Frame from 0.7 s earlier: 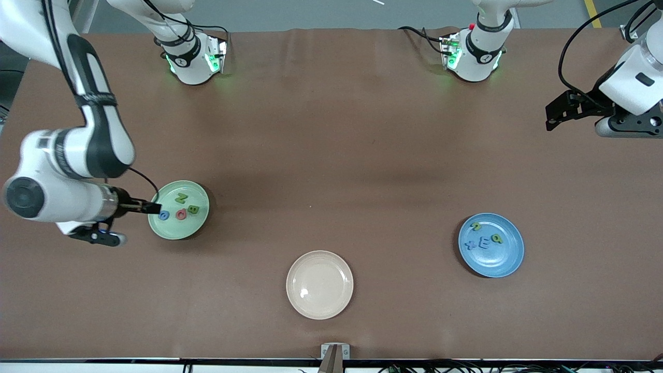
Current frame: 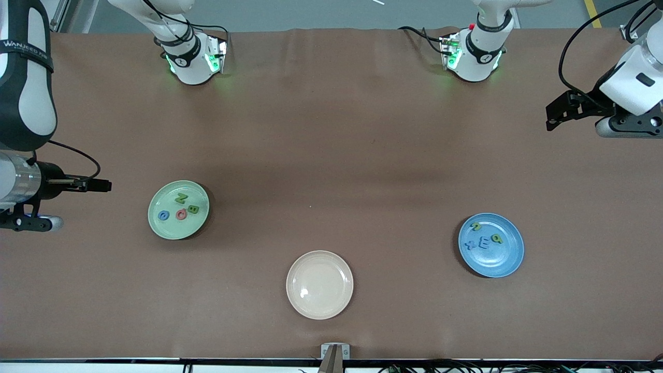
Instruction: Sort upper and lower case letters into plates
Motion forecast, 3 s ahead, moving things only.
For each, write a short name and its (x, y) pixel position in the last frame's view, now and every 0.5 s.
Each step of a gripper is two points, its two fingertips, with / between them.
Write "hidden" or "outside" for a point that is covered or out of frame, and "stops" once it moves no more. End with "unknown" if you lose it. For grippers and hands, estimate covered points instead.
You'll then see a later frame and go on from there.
robot's right gripper: (73, 183)/(109, 186) (67, 187)/(103, 190) (72, 183)/(109, 186) (62, 170)/(101, 172) (55, 142)/(95, 145) (55, 131)/(95, 134) (46, 122)/(87, 125)

